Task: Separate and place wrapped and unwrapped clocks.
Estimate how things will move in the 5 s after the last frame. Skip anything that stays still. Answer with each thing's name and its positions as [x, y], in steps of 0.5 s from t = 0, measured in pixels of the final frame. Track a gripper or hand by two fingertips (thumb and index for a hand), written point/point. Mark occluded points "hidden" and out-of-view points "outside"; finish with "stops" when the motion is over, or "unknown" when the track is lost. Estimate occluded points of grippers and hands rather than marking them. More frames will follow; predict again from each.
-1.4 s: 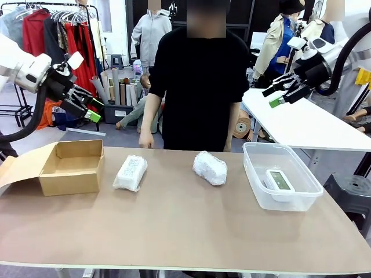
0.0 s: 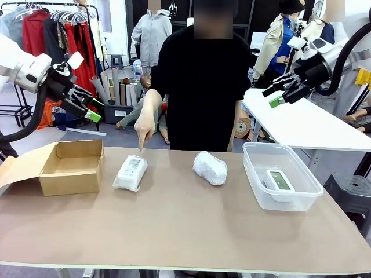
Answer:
hand on the left: [147, 139]/[140, 151] [147, 138]/[140, 149] [147, 137]/[141, 147] [147, 137]/[141, 146] [147, 137]/[140, 146] [147, 136]/[141, 144] [147, 136]/[141, 144] [147, 136]/[140, 144] [149, 137]/[141, 145] [151, 136]/[143, 144] [152, 133]/[146, 142]
robot's left gripper: [99, 119]/[102, 107] [99, 119]/[102, 107] [97, 119]/[99, 108] [104, 131]/[100, 122] [115, 137]/[109, 126] [113, 138]/[108, 127] [116, 136]/[108, 126] [124, 138]/[108, 130] [136, 142]/[118, 136] [142, 147]/[120, 143] [144, 151]/[123, 146]

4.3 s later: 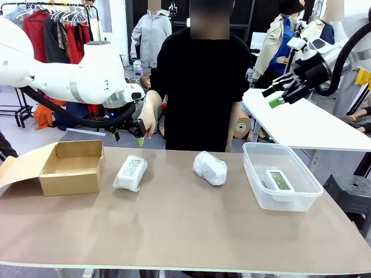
hand on the left: [150, 137]/[142, 145] [152, 134]/[145, 143] [152, 133]/[146, 142] [152, 136]/[145, 144] [152, 137]/[145, 145] [156, 136]/[148, 144] [161, 135]/[154, 142] [166, 135]/[161, 142] [163, 143]/[158, 148] [164, 146]/[160, 151] [165, 147]/[161, 152]
robot's left gripper: [139, 144]/[119, 140] [144, 150]/[123, 146] [145, 151]/[123, 147] [143, 153]/[121, 149] [142, 161]/[121, 157] [145, 165]/[124, 161] [145, 168]/[124, 164] stops

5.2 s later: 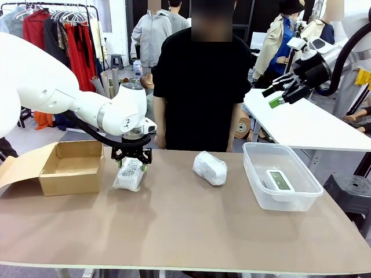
bubble-wrapped clock with printed label: [130, 173] [130, 174] [129, 174] [128, 166] [125, 151] [119, 130] [115, 116] [115, 117] [112, 116] [105, 113] [96, 109]
robot's left gripper: [143, 169]/[122, 166] [143, 172]/[121, 169] [141, 173]/[124, 171] [143, 169]/[125, 167] [137, 147]/[117, 145] [136, 128]/[114, 124] [132, 113]/[109, 107] [133, 115]/[110, 109] [133, 115]/[110, 109] [110, 104]/[86, 98] [108, 102]/[83, 96]

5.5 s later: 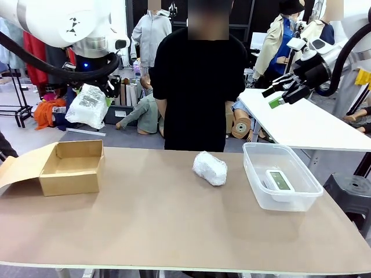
bubble-wrapped clock with printed label: [88, 106] [78, 105] [69, 105] [52, 115] [52, 118] [54, 122] [57, 129] [60, 140] [64, 150] stops
robot's left gripper: [107, 103]/[83, 97] [107, 103]/[83, 97] [88, 102]/[61, 99] [66, 110]/[40, 112] [68, 114]/[43, 115] [67, 116]/[42, 117] [70, 125]/[48, 125] [75, 140]/[54, 140] [76, 148]/[55, 148] [77, 150]/[56, 150] [76, 152]/[56, 150]

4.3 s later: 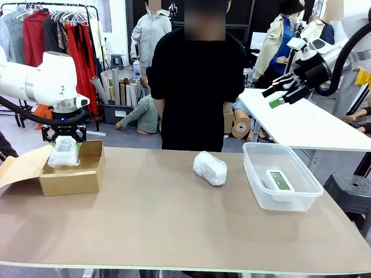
bubble-wrapped clock with printed label: [64, 152] [64, 153] [64, 155] [65, 159] [66, 162] stops
robot's left gripper: [77, 150]/[56, 149] [76, 151]/[55, 150] [77, 154]/[57, 152] [76, 158]/[56, 156] [78, 161]/[59, 159] [77, 163]/[58, 160] [79, 162]/[56, 159] [79, 161]/[56, 157] [80, 153]/[55, 150] stops

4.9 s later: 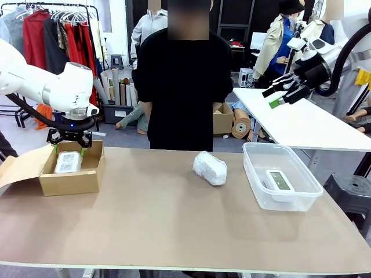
robot's left gripper: [80, 154]/[56, 151] [80, 154]/[56, 151] [87, 150]/[63, 145] [96, 138]/[78, 129] [107, 128]/[99, 118] [108, 128]/[104, 118] [102, 121]/[103, 111] [83, 113]/[92, 101] [83, 108]/[89, 96] stops

